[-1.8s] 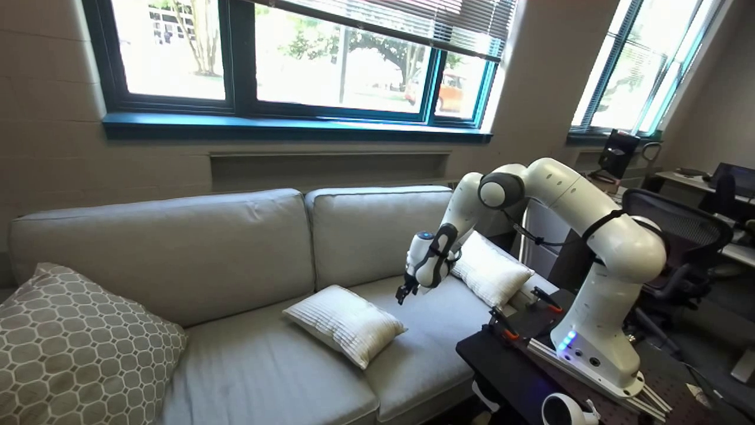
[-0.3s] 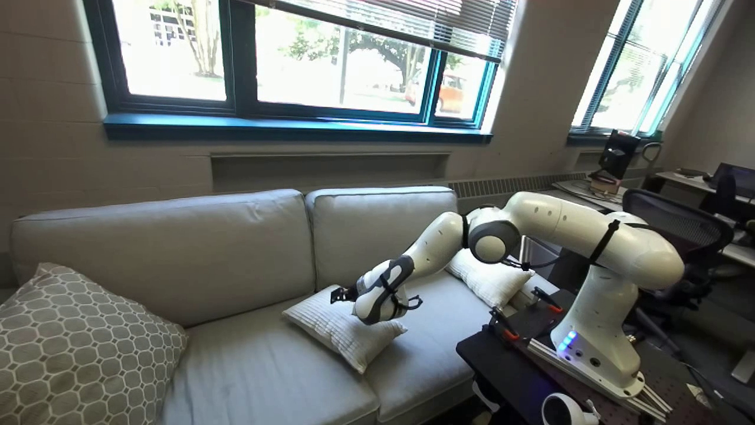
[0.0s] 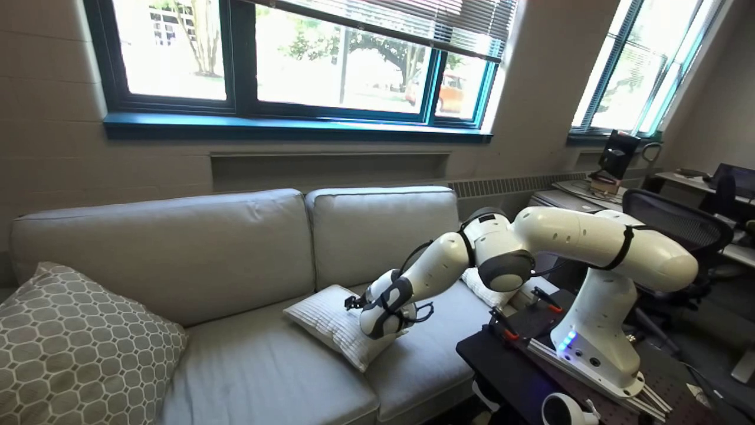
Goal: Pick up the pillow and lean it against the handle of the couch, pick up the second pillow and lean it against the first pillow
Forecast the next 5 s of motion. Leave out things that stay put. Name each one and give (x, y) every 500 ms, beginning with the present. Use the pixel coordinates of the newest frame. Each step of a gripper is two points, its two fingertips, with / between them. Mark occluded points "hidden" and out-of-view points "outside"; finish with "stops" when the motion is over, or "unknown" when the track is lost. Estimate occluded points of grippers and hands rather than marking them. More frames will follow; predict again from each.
gripper: (366, 310)/(346, 307) (381, 317)/(360, 314) (377, 319)/(357, 316) (376, 317)/(357, 307) (383, 308)/(368, 292) (376, 303)/(367, 283) (374, 302)/(366, 283) (376, 303)/(372, 283) (382, 300)/(384, 282) (372, 313)/(377, 299) (378, 315)/(386, 307)

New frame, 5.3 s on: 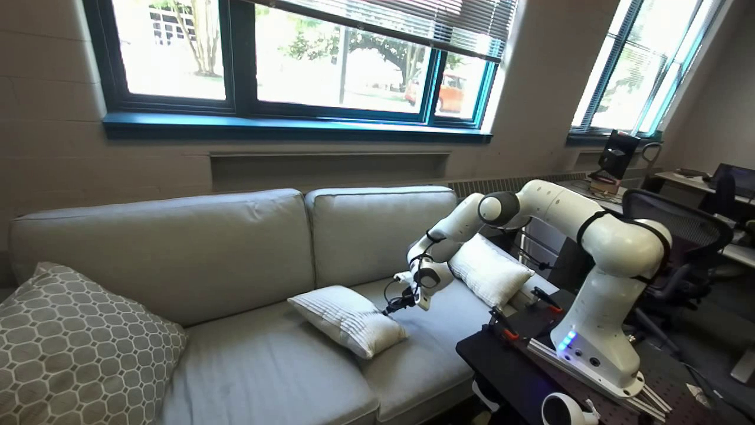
white striped pillow: (348, 321) (346, 323) (344, 325) (343, 327) (343, 328) (343, 327) (341, 325) (344, 318) (357, 300) (372, 286) (395, 289)
gripper: (383, 315)/(391, 311) (381, 307)/(389, 309) (377, 307)/(382, 311) (373, 321)/(376, 322) (371, 323)/(372, 320) (370, 323)/(370, 321) (364, 321)/(363, 319) (367, 308)/(367, 306) (368, 282)/(369, 280) (386, 270)/(387, 268) (405, 278)/(406, 275)

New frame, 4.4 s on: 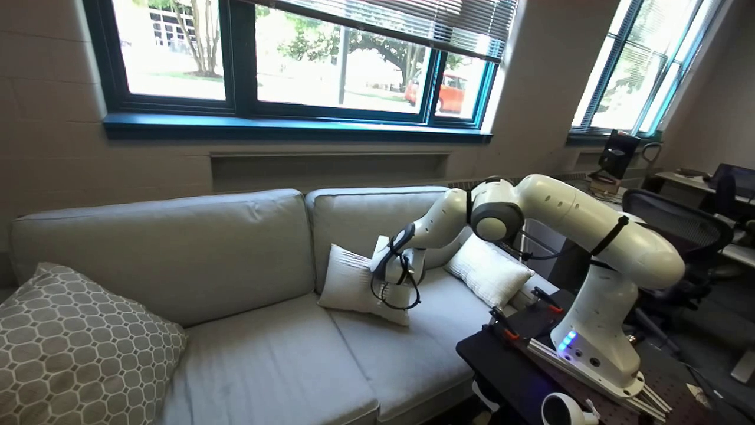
white striped pillow: (367, 286) (390, 288) (414, 291) (435, 294) (450, 300) (452, 288) (439, 274) (435, 265) (437, 261) (443, 261) (452, 270)
gripper: (382, 271)/(383, 269) (401, 274)/(402, 272) (423, 292)/(425, 290) (444, 298)/(446, 297) (461, 299)/(463, 297) (462, 277)/(464, 276) (444, 261)/(445, 259) (446, 251)/(448, 250) (447, 245)/(448, 244) (455, 247)/(456, 246) (460, 262)/(462, 261)

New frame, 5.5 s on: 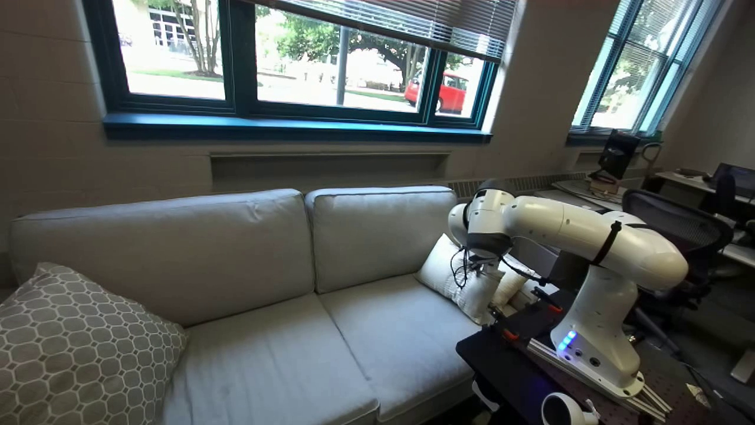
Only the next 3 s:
gripper: (473, 268)/(475, 267) (483, 263)/(485, 262) (472, 260)/(474, 259) (468, 265)/(470, 264) (478, 265)/(480, 263) (477, 263)/(488, 256) (476, 260)/(489, 251)

